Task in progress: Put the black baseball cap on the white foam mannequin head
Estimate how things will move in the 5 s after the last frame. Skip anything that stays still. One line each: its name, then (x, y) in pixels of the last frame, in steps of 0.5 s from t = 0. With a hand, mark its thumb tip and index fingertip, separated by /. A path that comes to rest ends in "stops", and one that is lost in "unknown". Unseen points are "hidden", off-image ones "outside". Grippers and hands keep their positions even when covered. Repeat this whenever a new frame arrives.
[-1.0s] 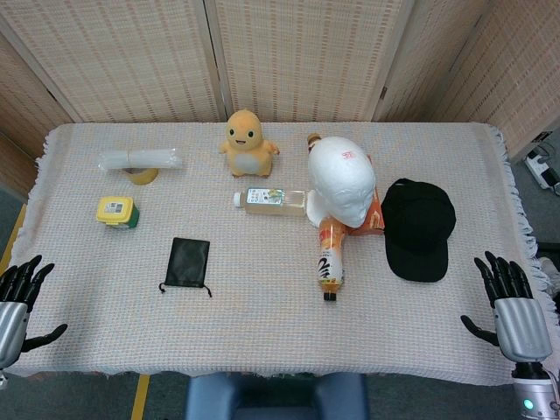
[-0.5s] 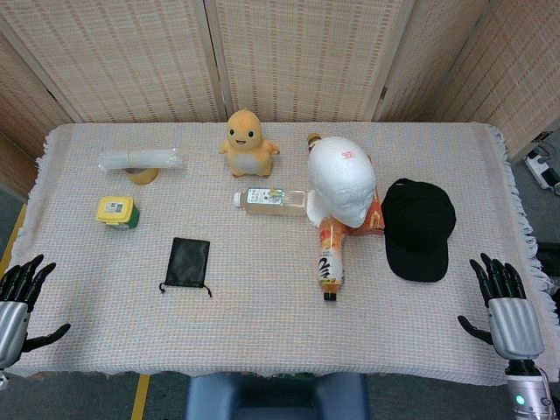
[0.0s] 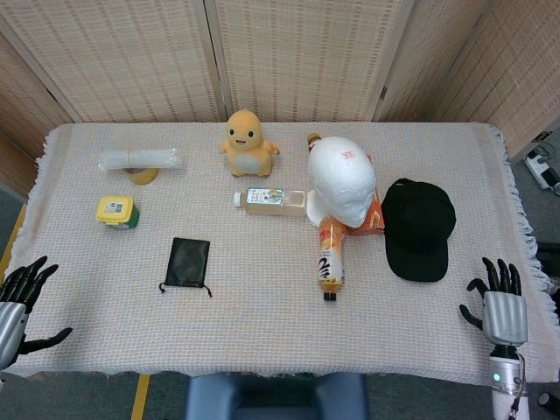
black baseball cap: (417, 228) (417, 228) (417, 228) (417, 228) (417, 224) (419, 212) (423, 210) (429, 204) (432, 197) (435, 179) (400, 155)
left robot hand: (72, 329)/(58, 266) (66, 330)/(51, 265) (62, 325)/(44, 261) (59, 322)/(40, 259) (56, 318)/(34, 256) (53, 318)/(29, 256) (53, 318)/(28, 256) (52, 318)/(29, 256) (52, 318)/(29, 256) (51, 318)/(28, 256) (48, 316)/(22, 254)
right robot hand: (460, 305)/(468, 289) (435, 290)/(444, 276) (425, 282)/(435, 270) (418, 278)/(427, 262) (415, 272)/(426, 255) (426, 256)/(435, 241) (438, 252)/(447, 234) (447, 246)/(459, 225) (450, 231)/(464, 211) (455, 201)/(475, 184) (407, 177)/(422, 161)

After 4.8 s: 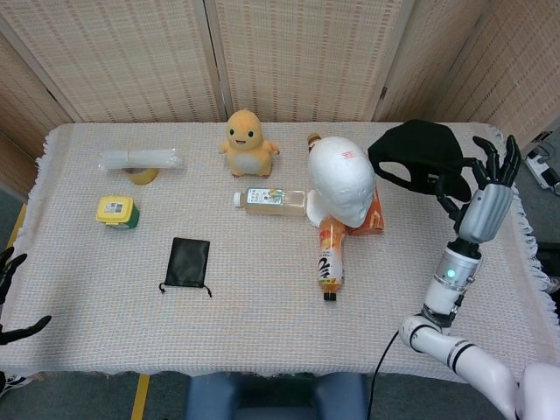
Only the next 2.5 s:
black baseball cap: (418, 158) (374, 149) (339, 165) (342, 175) (344, 184) (344, 184)
left robot hand: (51, 317)/(26, 255) (44, 316)/(16, 254) (42, 314)/(14, 253) (44, 316)/(17, 254) (47, 318)/(21, 256) (49, 320)/(25, 257)
right robot hand: (440, 180)/(460, 163) (357, 171)/(364, 158) (320, 181)/(317, 169) (330, 209)/(334, 171) (353, 240)/(360, 184) (409, 276)/(412, 227)

